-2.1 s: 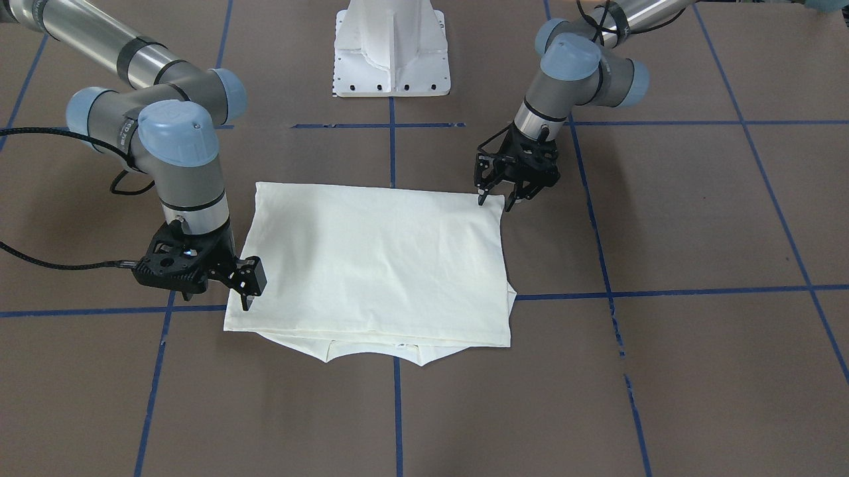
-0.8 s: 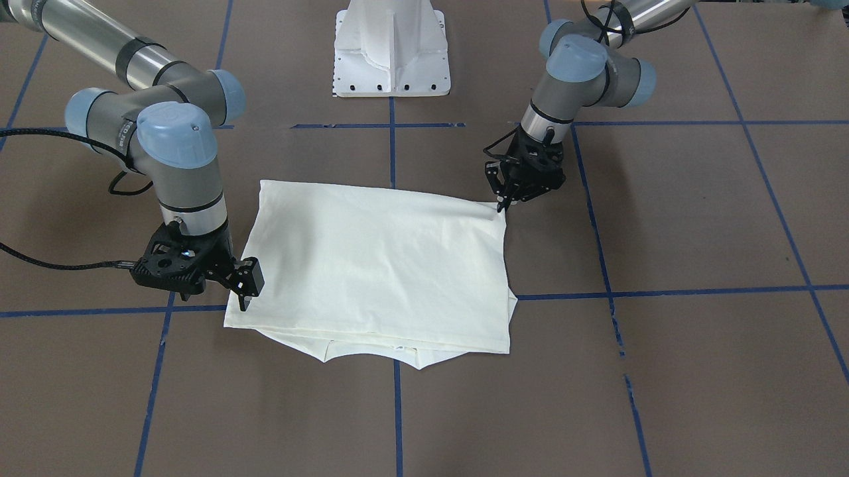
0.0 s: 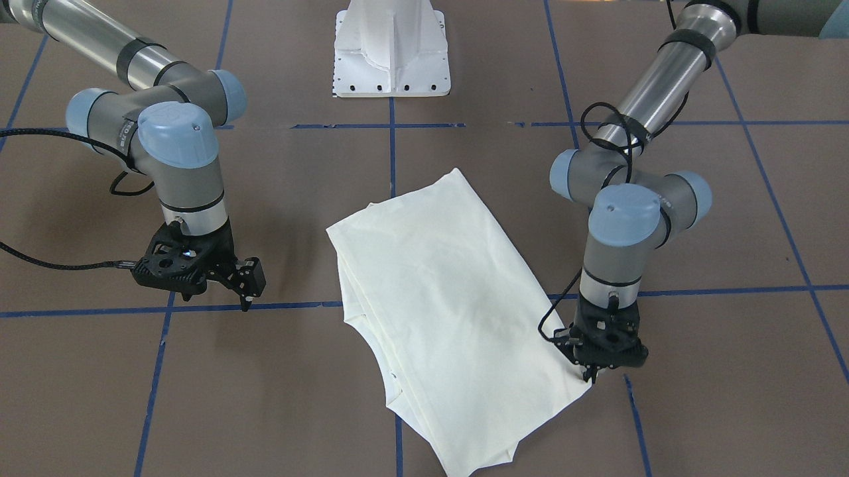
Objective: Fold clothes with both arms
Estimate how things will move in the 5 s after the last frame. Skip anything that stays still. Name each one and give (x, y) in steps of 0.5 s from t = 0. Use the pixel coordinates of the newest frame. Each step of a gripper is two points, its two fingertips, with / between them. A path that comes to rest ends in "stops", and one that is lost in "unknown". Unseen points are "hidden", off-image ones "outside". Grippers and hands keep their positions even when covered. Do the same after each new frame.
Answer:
white T-shirt: (450, 322) (458, 328) (466, 334) (475, 340) (475, 341) (475, 341) (475, 341) (475, 341) (474, 340) (457, 332) (423, 302)
robot's left gripper: (589, 375)/(588, 375) (611, 434)/(602, 433) (639, 408)/(589, 390) (643, 387)/(587, 357) (655, 381)/(596, 351) (655, 380)/(597, 349) (654, 379)/(595, 348) (653, 379)/(595, 348) (653, 378)/(596, 348) (649, 376)/(592, 347) (639, 372)/(583, 344)
robot's right gripper: (245, 307)/(192, 298) (254, 302)/(200, 293) (271, 300)/(218, 294) (301, 303)/(248, 297) (369, 309)/(322, 299) (386, 288)/(352, 279) (385, 280)/(361, 274) (383, 277)/(361, 272) (376, 276)/(368, 274) (367, 263)/(367, 263) (340, 208)/(339, 208)

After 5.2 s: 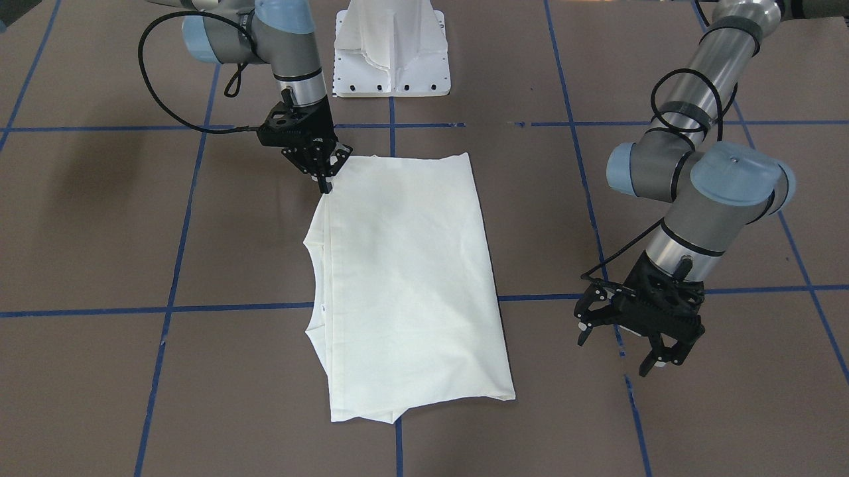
robot's left gripper: (638, 371)/(581, 343) (612, 343)/(559, 319) (560, 254)/(516, 237) (511, 191)/(479, 185) (482, 169)/(463, 168) (469, 159)/(452, 159) (464, 157)/(451, 156) (464, 157)/(452, 157) (459, 156)/(454, 156) (455, 154)/(454, 154) (445, 151)/(444, 151)
robot's right gripper: (328, 193)/(327, 193) (320, 191)/(295, 190) (296, 199)/(250, 202) (272, 202)/(227, 206) (268, 205)/(223, 209) (266, 206)/(222, 209) (264, 206)/(220, 209) (263, 206)/(219, 209) (263, 206)/(219, 209) (268, 210)/(225, 208) (317, 199)/(282, 188)

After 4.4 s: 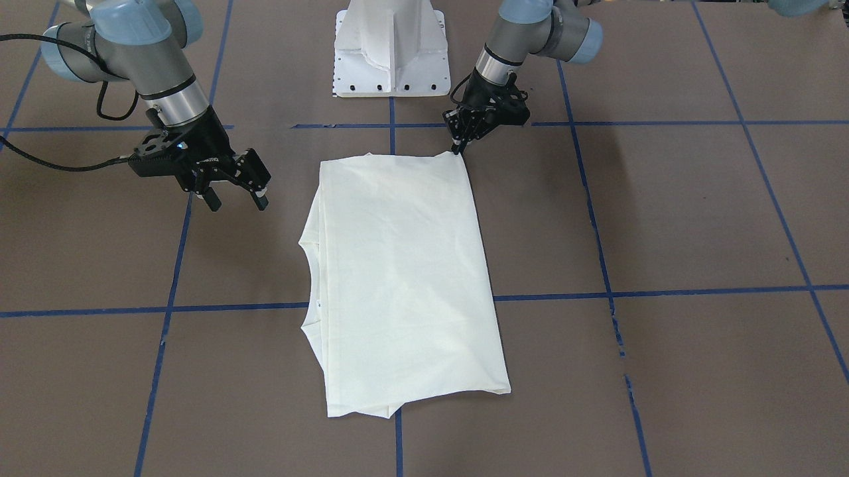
white T-shirt: (401, 281) (401, 281) (401, 281) (401, 281) (401, 281) (401, 281) (401, 281) (401, 281) (401, 281) (401, 281) (392, 239)
robot's left gripper: (456, 155)/(455, 155) (447, 152)/(446, 152) (442, 150)/(440, 150) (440, 150)/(439, 150) (440, 150)/(440, 150) (441, 150)/(440, 150) (441, 150)/(440, 150) (441, 150)/(440, 150) (441, 150)/(440, 150) (441, 150)/(440, 150) (440, 129)/(439, 129)
robot's right gripper: (264, 208)/(221, 209) (309, 203)/(272, 193) (324, 194)/(300, 184) (327, 189)/(303, 180) (328, 188)/(308, 180) (327, 190)/(308, 182) (327, 190)/(309, 184) (327, 192)/(309, 186) (327, 193)/(311, 187) (322, 191)/(321, 190) (325, 169)/(324, 169)

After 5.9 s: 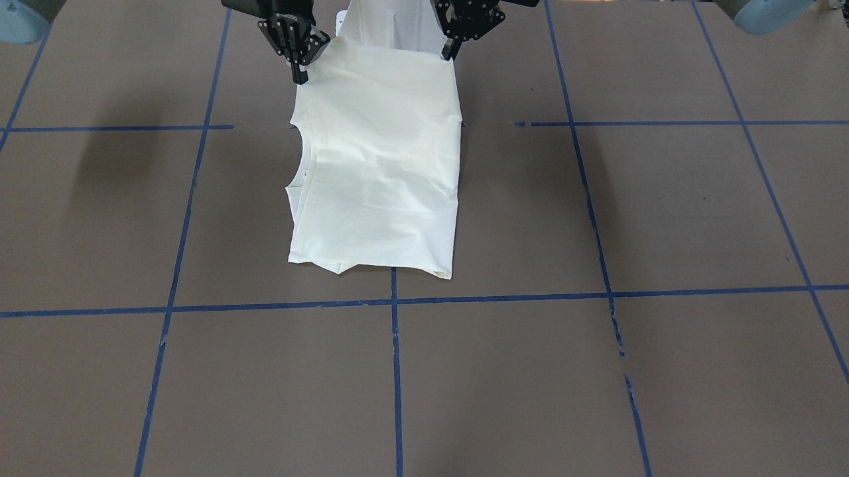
white T-shirt: (377, 160) (376, 182) (376, 203) (375, 225) (375, 228) stops
robot's left gripper: (447, 62)/(446, 62) (437, 137)/(436, 137) (432, 209)/(430, 209) (438, 247)/(436, 247) (455, 240)/(422, 238) (481, 223)/(433, 209) (484, 222)/(436, 208) (485, 222)/(437, 208) (483, 222)/(436, 207) (468, 222)/(428, 200) (454, 213)/(418, 191)
robot's right gripper: (302, 84)/(301, 84) (293, 150)/(292, 149) (290, 215)/(289, 214) (300, 250)/(299, 250) (305, 260)/(281, 251) (341, 231)/(294, 221) (359, 227)/(314, 219) (333, 275)/(286, 265) (314, 321)/(263, 312) (297, 313)/(245, 310) (289, 313)/(237, 309)

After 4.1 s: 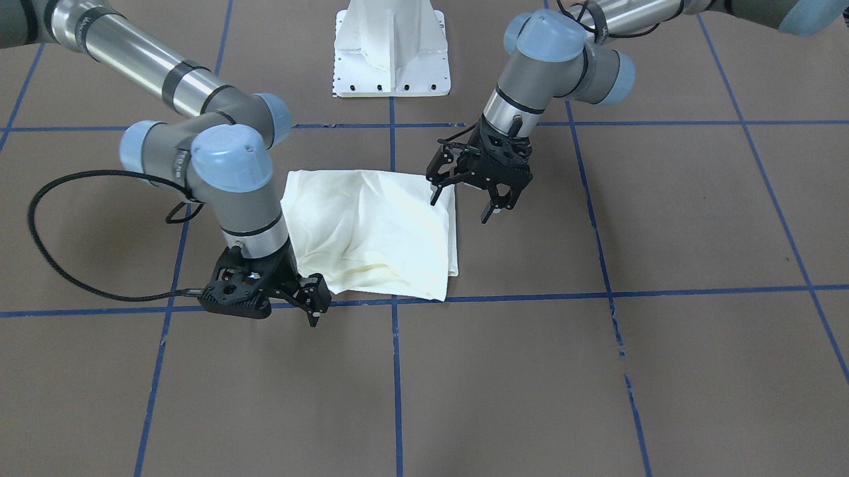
robot's left gripper: (480, 222)/(434, 205) (466, 222)/(426, 200) (448, 210)/(417, 190) (439, 200)/(439, 200) (448, 197)/(436, 189) (457, 191)/(421, 169) (443, 184)/(407, 167) (449, 195)/(414, 182) (450, 194)/(415, 180) (458, 194)/(419, 178) (532, 200)/(482, 184)
robot's right gripper: (313, 322)/(262, 315) (294, 312)/(242, 309) (288, 313)/(236, 309) (287, 313)/(235, 310) (282, 315)/(230, 311) (281, 315)/(229, 311) (280, 315)/(229, 311) (278, 315)/(226, 311) (276, 315)/(225, 310) (279, 310)/(227, 305) (231, 286)/(171, 283)

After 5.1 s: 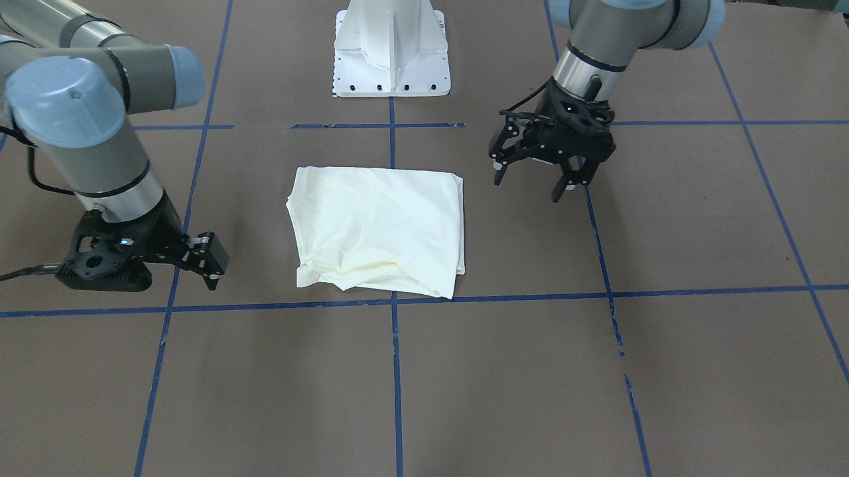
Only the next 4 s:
robot's left gripper: (549, 200)/(496, 184) (701, 212)/(633, 193) outside/(799, 177) outside/(823, 175) outside/(832, 160) outside outside outside outside
robot's right gripper: (215, 285)/(153, 283) (29, 276)/outside outside outside outside outside outside outside outside

